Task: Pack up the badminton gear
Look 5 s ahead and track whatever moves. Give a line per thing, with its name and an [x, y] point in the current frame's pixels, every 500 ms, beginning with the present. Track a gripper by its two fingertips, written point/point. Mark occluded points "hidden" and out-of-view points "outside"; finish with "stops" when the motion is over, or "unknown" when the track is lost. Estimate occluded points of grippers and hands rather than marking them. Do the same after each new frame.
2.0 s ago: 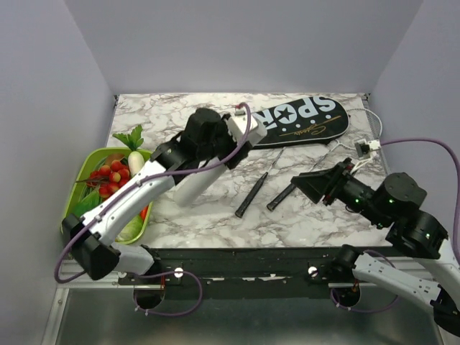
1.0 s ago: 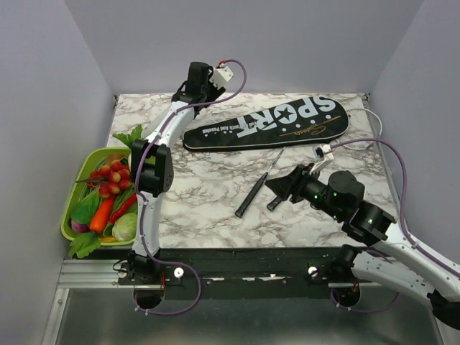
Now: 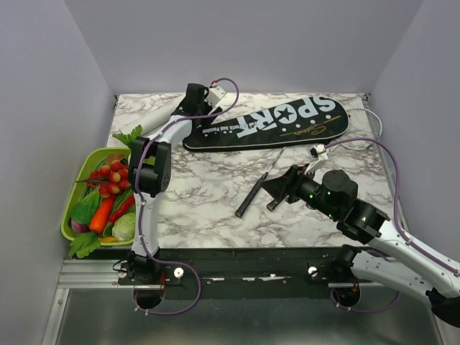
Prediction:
white shuttlecock tube: [169, 111] [161, 108] stops
black SPORT racket bag: [272, 126] [272, 126] [272, 126] [272, 126] [271, 123] [263, 128] [254, 140] [249, 155] [248, 165] [246, 169] [243, 167]
robot's left gripper: [190, 103]/[205, 117] [231, 105]/[243, 125] [234, 138]/[242, 156] [232, 140]/[237, 152] [232, 143]/[232, 143] [228, 139]/[228, 139] [218, 154]/[218, 154] [229, 177]/[229, 177] [243, 177]/[243, 177] [242, 180]/[242, 180] [243, 188]/[255, 200]
robot's right gripper: [262, 182]/[271, 181] [271, 176]/[286, 176] [280, 186]/[295, 187] [277, 190]/[292, 191] [275, 193]/[289, 193] [277, 194]/[290, 194] [277, 196]/[290, 197] [270, 182]/[283, 187] [251, 167]/[262, 174] [246, 161]/[246, 161] [244, 156]/[244, 156]

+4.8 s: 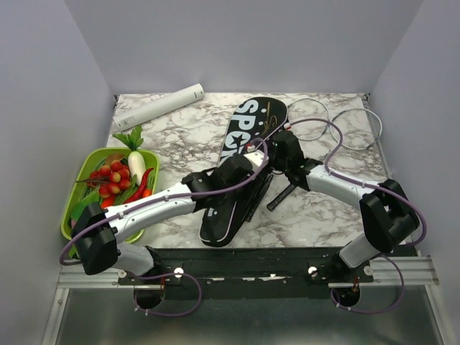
black SPORT racket bag: [244, 170] [241, 164] [248, 163] [247, 165] [246, 165] [245, 163] [241, 158] [237, 155] [240, 155] stops
robot's left gripper: [241, 182]/[253, 192] [232, 195]/[242, 207] [229, 195]/[241, 205] [226, 196]/[239, 207] [227, 193]/[240, 202] [231, 193]/[237, 197] [225, 184]/[225, 184] [219, 181]/[219, 181] [228, 181]/[228, 181] stops
robot's right gripper: [245, 160]/[245, 160] [245, 157]/[245, 157] [247, 158]/[247, 158] [247, 157]/[247, 157] [246, 158]/[246, 158] [244, 158]/[244, 158] [237, 153]/[244, 156] [278, 152]/[290, 159] [308, 163]/[320, 172] [313, 158]/[324, 167] [315, 164]/[320, 169]

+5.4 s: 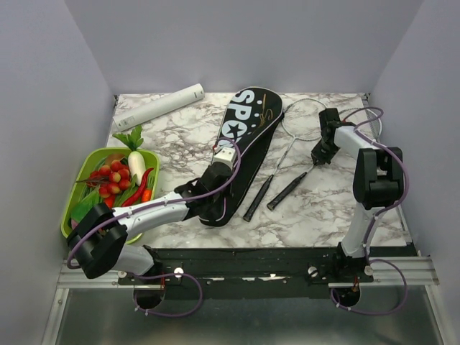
white badminton racket with black grip: [324, 159] [321, 165] [314, 177] [301, 205] [298, 211] [298, 211] [298, 210] [291, 217] [279, 218] [261, 193] [252, 177]
robot's left gripper: [231, 180]/[231, 180] [229, 177]/[229, 177] [230, 176]/[230, 176] [234, 172]/[234, 172] [235, 174]/[235, 174] [234, 178]/[234, 178] [234, 180]/[234, 180] [235, 179]/[235, 179] [239, 178]/[239, 178] [240, 192]/[240, 192] [242, 194]/[242, 194]
robot's right gripper: [317, 164]/[317, 164] [318, 166]/[318, 166] [313, 175]/[313, 175] [303, 200]/[303, 200] [292, 202]/[306, 205] [292, 195]/[306, 199] [293, 196]/[293, 196] [294, 197]/[294, 197] [283, 212]/[283, 212] [260, 180]/[260, 180] [247, 162]/[251, 162]

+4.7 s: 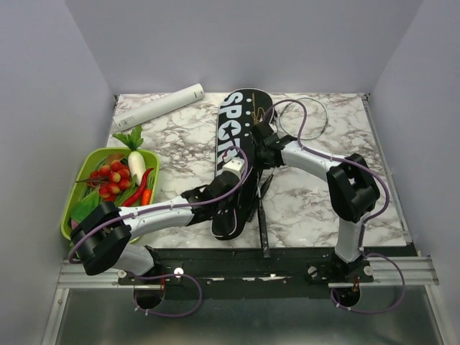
black SPORT racket bag: [241, 161] [236, 161] [231, 161] [231, 161] [237, 162] [234, 162] [231, 161] [227, 160] stops
white badminton racket with black grip: [254, 178] [252, 175] [249, 173] [249, 172] [249, 170] [242, 166] [237, 162] [234, 160] [231, 160] stops
robot's left gripper: [241, 195]/[241, 195] [241, 195]/[241, 195] [241, 195]/[241, 195] [240, 195]/[240, 195] [241, 198]/[241, 198] [245, 199]/[245, 199] [242, 200]/[246, 202] [226, 196]/[239, 199] [195, 203]/[200, 201] [189, 206]/[192, 206] [196, 205]/[196, 205]
robot's right gripper: [256, 167]/[256, 167] [248, 163]/[257, 164] [270, 190]/[281, 190] [273, 227]/[283, 227] [272, 225]/[272, 225] [259, 215]/[259, 215] [255, 212]/[256, 212] [251, 205]/[253, 206] [241, 208]/[243, 208] [236, 210]/[239, 210] [229, 212]/[231, 212]

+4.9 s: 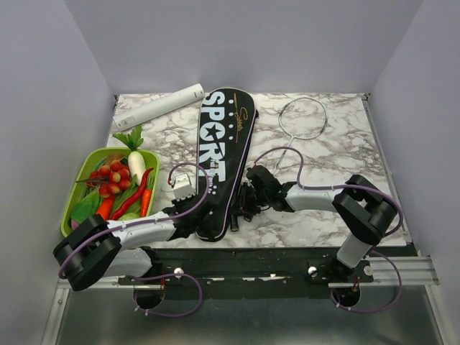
robot's left gripper: [194, 206]/[194, 205] [197, 204]/[197, 204] [199, 205]/[199, 205] [200, 205]/[200, 205] [202, 206]/[202, 206] [202, 207]/[202, 207] [202, 207]/[202, 207] [200, 208]/[200, 208] [195, 199]/[195, 199] [219, 187]/[234, 189] [223, 185]/[241, 192]
robot's right gripper: [231, 211]/[234, 212] [223, 212]/[226, 213] [221, 209]/[224, 210] [211, 206]/[218, 207] [218, 198]/[225, 199] [222, 204]/[224, 205] [218, 206]/[219, 206] [212, 207]/[216, 208] [232, 198]/[244, 199] [273, 166]/[287, 171] [280, 159]/[293, 165]

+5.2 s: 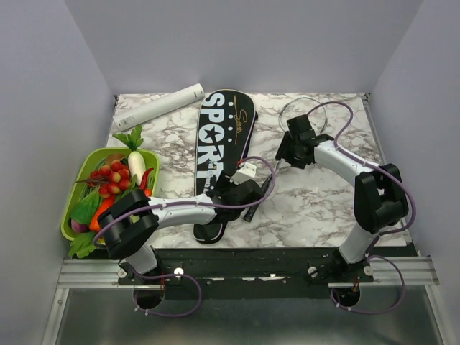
white badminton racket with black grip: [285, 160] [285, 160] [286, 160] [286, 160] [288, 164] [289, 176] [279, 189] [269, 203] [257, 198] [242, 176] [234, 166]
robot's left gripper: [221, 186]/[238, 193] [226, 191]/[226, 191] [227, 188]/[227, 188] [228, 189]/[228, 189] [228, 187]/[228, 187] [228, 182]/[228, 182] [230, 174]/[230, 174] [231, 174]/[231, 174] [229, 180]/[229, 180] [233, 190]/[233, 190] [238, 192]/[238, 192]
robot's right gripper: [278, 159]/[292, 164] [276, 156]/[289, 162] [278, 156]/[288, 161] [279, 158]/[285, 160] [283, 162]/[283, 162] [292, 174]/[292, 174] [285, 208]/[285, 208] [274, 211]/[274, 211] [256, 196]/[256, 196] [247, 168]/[247, 168] [234, 160]/[237, 160]

